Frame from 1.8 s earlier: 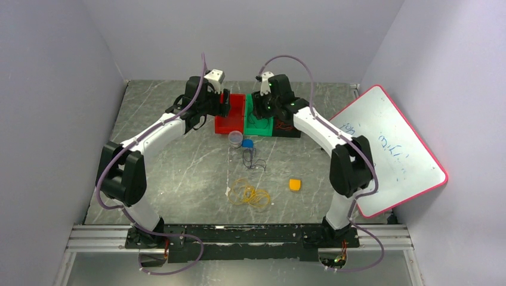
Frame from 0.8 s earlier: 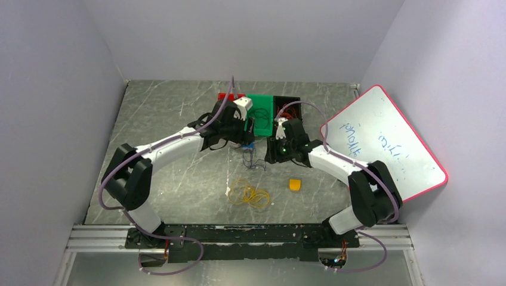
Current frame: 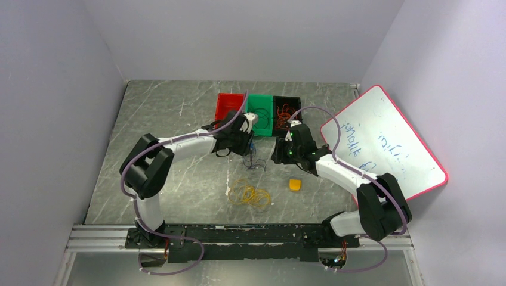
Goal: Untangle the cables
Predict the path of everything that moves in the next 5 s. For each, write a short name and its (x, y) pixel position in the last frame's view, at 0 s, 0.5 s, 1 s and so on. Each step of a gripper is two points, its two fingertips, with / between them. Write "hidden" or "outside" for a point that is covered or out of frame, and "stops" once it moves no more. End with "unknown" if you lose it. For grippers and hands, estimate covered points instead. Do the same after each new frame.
thin dark purple cable: (253, 161) (253, 161) (250, 158) (249, 156) (248, 153) (244, 144) (241, 134) (242, 136) (243, 123) (247, 115) (249, 104)
robot's left gripper: (244, 150)/(250, 153) (245, 150)/(245, 150) (242, 135)/(242, 135) (240, 132)/(240, 133) (242, 132)/(242, 132) (236, 130)/(236, 130) (225, 117)/(225, 117) (223, 111)/(223, 111) (221, 108)/(221, 108) (214, 106)/(214, 107) (226, 99)/(226, 100)
robot's right gripper: (272, 157)/(281, 157) (270, 156)/(279, 155) (261, 146)/(271, 144) (252, 136)/(261, 132) (243, 139)/(251, 135) (239, 132)/(246, 130) (256, 138)/(260, 138) (256, 134)/(263, 133) (263, 129)/(264, 129) (281, 121)/(282, 121) (271, 95)/(271, 95)

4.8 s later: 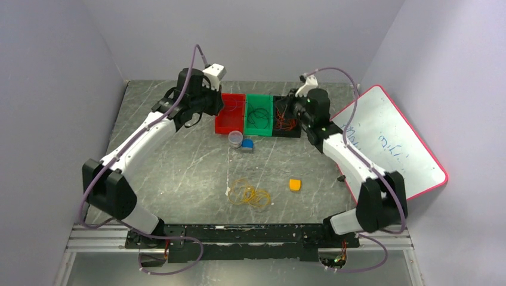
thin dark purple cable: (249, 107) (249, 100) (248, 102) (247, 110) (246, 103) (240, 90) (248, 101) (249, 102) (250, 102) (250, 101) (256, 109)
robot's left gripper: (223, 105)/(224, 105) (217, 96)/(218, 96) (215, 107)/(215, 107) (224, 111)/(224, 112) (229, 102)/(230, 102) (230, 92)/(230, 92) (237, 100)/(238, 100) (241, 100)/(241, 100) (241, 97)/(242, 97) (244, 96)/(244, 96) (258, 101)/(258, 102)
robot's right gripper: (276, 103)/(276, 103) (279, 93)/(279, 93) (290, 95)/(290, 95) (281, 105)/(282, 105) (274, 95)/(274, 95) (256, 95)/(256, 95) (261, 103)/(261, 103) (262, 100)/(267, 99) (263, 102)/(273, 101) (271, 110)/(281, 109) (287, 111)/(299, 111)

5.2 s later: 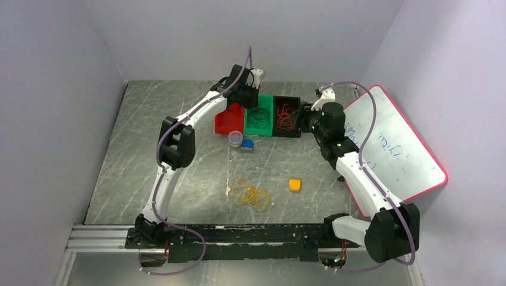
yellow cable: (251, 195) (251, 195) (251, 195) (251, 195) (251, 195) (251, 195) (251, 195) (253, 187) (251, 168) (246, 145) (240, 123)
yellow cable: (249, 194) (249, 194) (249, 194) (249, 194) (249, 194) (249, 194) (250, 194) (254, 191) (254, 184) (247, 179) (240, 174)
robot's left gripper: (259, 107)/(259, 108) (260, 114)/(263, 116) (255, 99)/(269, 106) (247, 99)/(262, 107) (227, 135)/(241, 140) (229, 171)/(240, 179) (236, 177)/(241, 181) (242, 169)/(242, 170) (246, 150)/(246, 151) (246, 140)/(247, 140) (243, 94)/(244, 94)
robot's right gripper: (291, 115)/(303, 115) (291, 134)/(303, 134) (290, 135)/(301, 135) (287, 136)/(298, 136) (270, 154)/(280, 151) (267, 159)/(277, 156) (267, 160)/(277, 157) (267, 158)/(277, 156) (255, 150)/(268, 145) (244, 150)/(255, 144) (238, 159)/(247, 155)

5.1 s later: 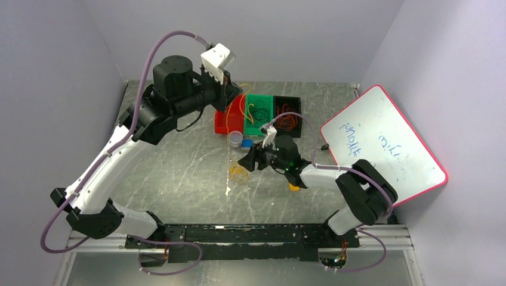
yellow cable: (240, 119) (233, 105) (230, 97) (228, 93) (223, 80) (215, 65) (214, 51) (219, 60) (224, 66) (227, 88) (229, 103)
yellow cable: (239, 173) (237, 175) (236, 165) (236, 163) (233, 162) (238, 166) (244, 169) stops
robot's left gripper: (242, 90)/(242, 90) (232, 63)/(232, 63) (220, 43)/(220, 43) (220, 42)/(220, 42) (212, 25)/(213, 25) outside outside (206, 9)/(207, 9) (218, 31)/(219, 32) (221, 64)/(222, 65) (223, 71)/(224, 71)
robot's right gripper: (238, 161)/(247, 157) (247, 171)/(256, 167) (254, 166)/(266, 162) (240, 143)/(253, 129) (220, 144)/(224, 140) (237, 179)/(238, 178) (248, 172)/(252, 169) (257, 150)/(263, 147) (263, 149)/(270, 147) stops

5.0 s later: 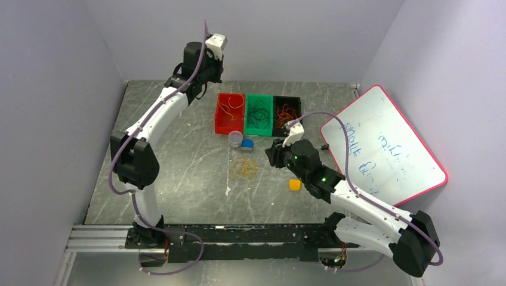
yellow cable: (229, 103) (229, 106) (230, 112) (230, 116) stops
robot's left gripper: (223, 70)/(223, 70) (220, 79)/(221, 79) (227, 89)/(227, 89) (233, 104)/(233, 104) (234, 109)/(236, 110) (228, 95)/(237, 98) (216, 107)/(227, 109) (215, 132)/(225, 133) (215, 130)/(225, 131) (219, 139)/(229, 140) (235, 150)/(243, 152)
robot's right gripper: (266, 149)/(274, 147) (268, 151)/(275, 148) (264, 147)/(272, 145) (263, 148)/(271, 145) (263, 148)/(271, 145) (263, 149)/(271, 146) (253, 167)/(263, 162) (243, 160)/(251, 154) (247, 162)/(250, 159) (247, 155)/(247, 155) (250, 155)/(250, 155)

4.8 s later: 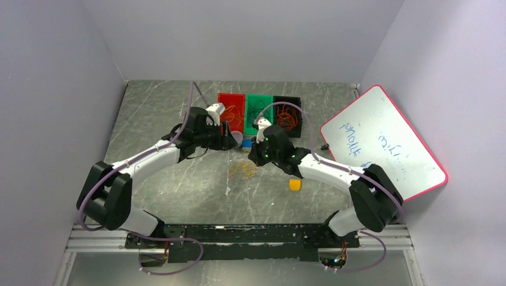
yellow cable: (243, 168) (246, 165) (247, 163) (246, 157) (244, 147) (242, 137) (239, 126) (236, 118) (230, 114) (227, 117) (221, 110)
robot's left gripper: (229, 143)/(238, 144) (240, 154)/(246, 156) (245, 156)/(250, 158) (242, 151)/(242, 151) (236, 133)/(236, 133) (230, 121)/(231, 121) (226, 107)/(226, 107) (205, 71)/(205, 71) (194, 50)/(194, 50) (196, 45)/(197, 45) (206, 54)/(207, 54)
robot's right gripper: (249, 156)/(249, 156) (252, 150)/(252, 150) (252, 149)/(252, 149) (257, 147)/(257, 147) (262, 150)/(263, 150) (260, 155)/(261, 155) (258, 162)/(262, 161) (260, 168)/(264, 167) (261, 169)/(265, 169) (260, 169)/(265, 168) (252, 161)/(263, 155)

